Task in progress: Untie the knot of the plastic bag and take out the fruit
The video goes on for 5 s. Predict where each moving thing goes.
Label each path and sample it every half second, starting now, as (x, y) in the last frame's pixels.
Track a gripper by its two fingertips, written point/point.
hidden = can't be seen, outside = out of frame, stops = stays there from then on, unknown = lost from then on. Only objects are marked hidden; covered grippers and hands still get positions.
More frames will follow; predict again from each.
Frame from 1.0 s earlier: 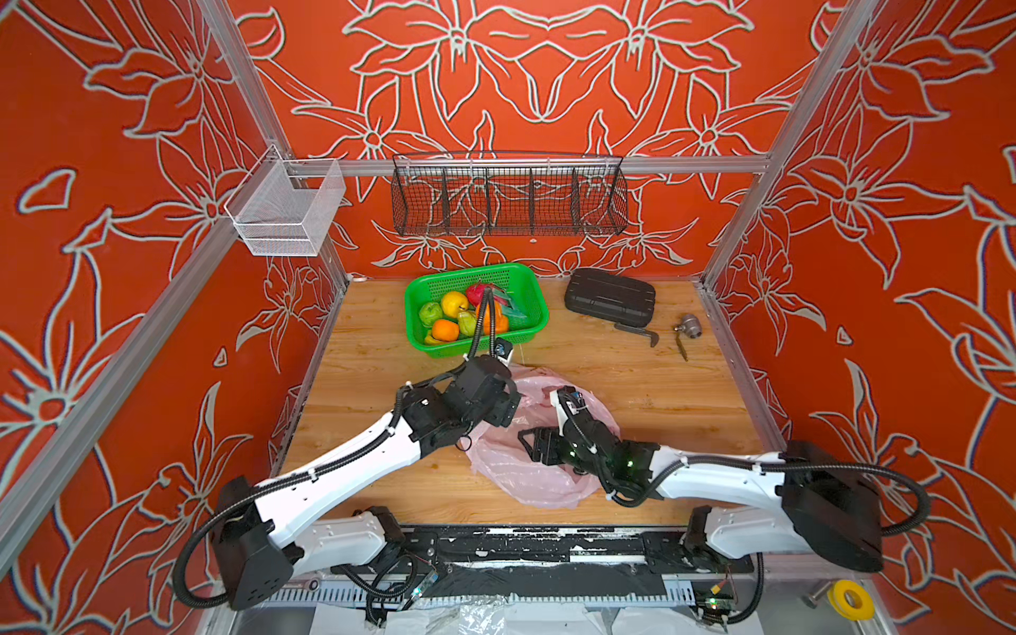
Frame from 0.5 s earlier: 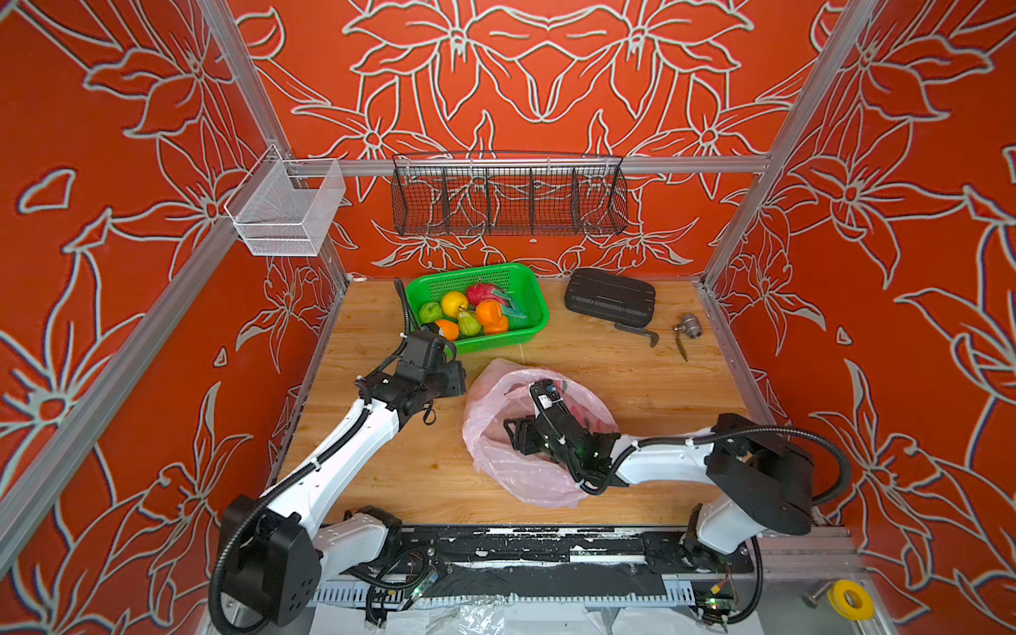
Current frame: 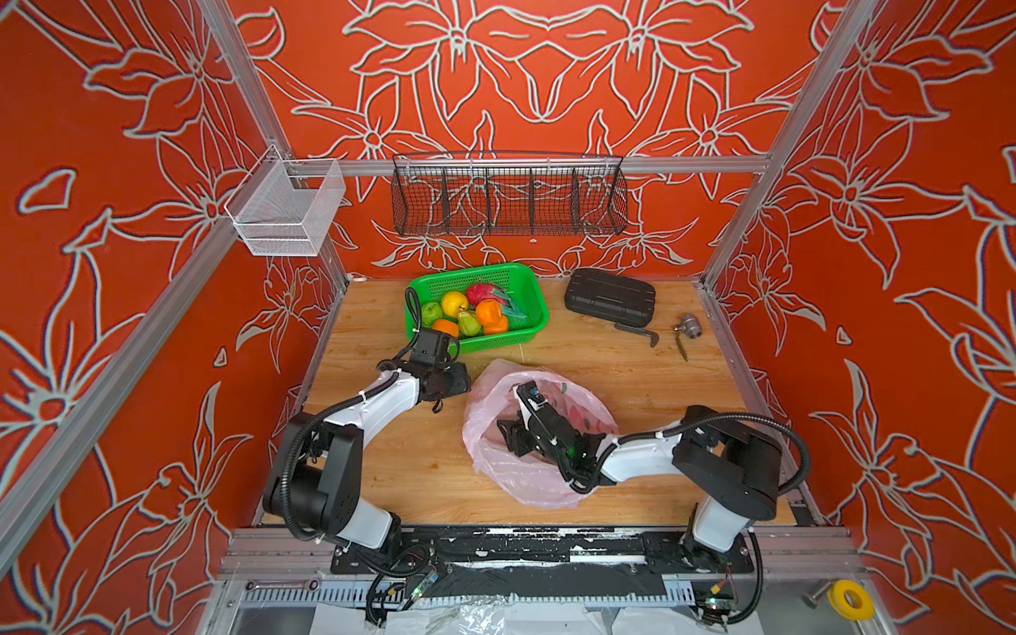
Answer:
small orange fruit: hidden hidden hidden hidden (508, 423) (512, 428) (515, 429) (524, 416) (531, 392) (536, 368) (540, 347)
left gripper: (472, 383)/(468, 389) (479, 384)/(476, 389) (481, 386)/(478, 391) (483, 388)/(480, 393) (485, 387)/(482, 392) (487, 381)/(484, 388) (484, 373)/(481, 382) (487, 359)/(480, 373) (503, 340)/(490, 361) (528, 339)/(520, 358) (549, 339)/(546, 355)
right gripper: (498, 422)/(513, 451) (492, 429)/(513, 457) (493, 427)/(512, 441) (493, 425)/(512, 424) (497, 426)/(514, 416) (500, 433)/(519, 419) (503, 438)/(525, 418) (516, 428)/(538, 405) (523, 405)/(547, 384) (525, 382)/(549, 359) (527, 363)/(552, 338)

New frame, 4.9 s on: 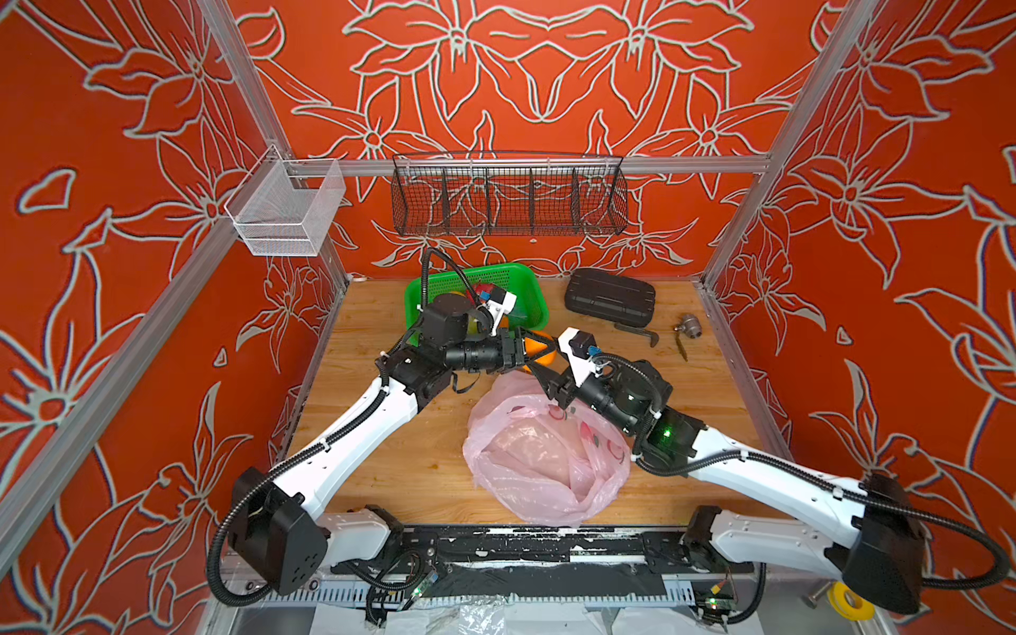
small orange fruit: (540, 348) (538, 346) (517, 328) (514, 302) hidden hidden hidden (522, 327) stops
left gripper: (549, 338)/(546, 356) (551, 341)/(548, 351) (532, 323)/(527, 337) (523, 296)/(518, 313) (531, 303)/(518, 315) (538, 316)/(521, 324) (540, 317)/(519, 326) (537, 291)/(525, 311) (500, 321)/(492, 350) (451, 366)/(448, 395) (435, 379)/(434, 405)
right gripper: (527, 362)/(551, 338) (524, 366)/(559, 337) (549, 369)/(584, 339) (568, 380)/(602, 353) (575, 383)/(611, 360) (576, 386)/(613, 362) (577, 385)/(613, 363) (594, 374)/(615, 380) (627, 366)/(629, 386) (642, 374)/(639, 394) (644, 377)/(642, 397)

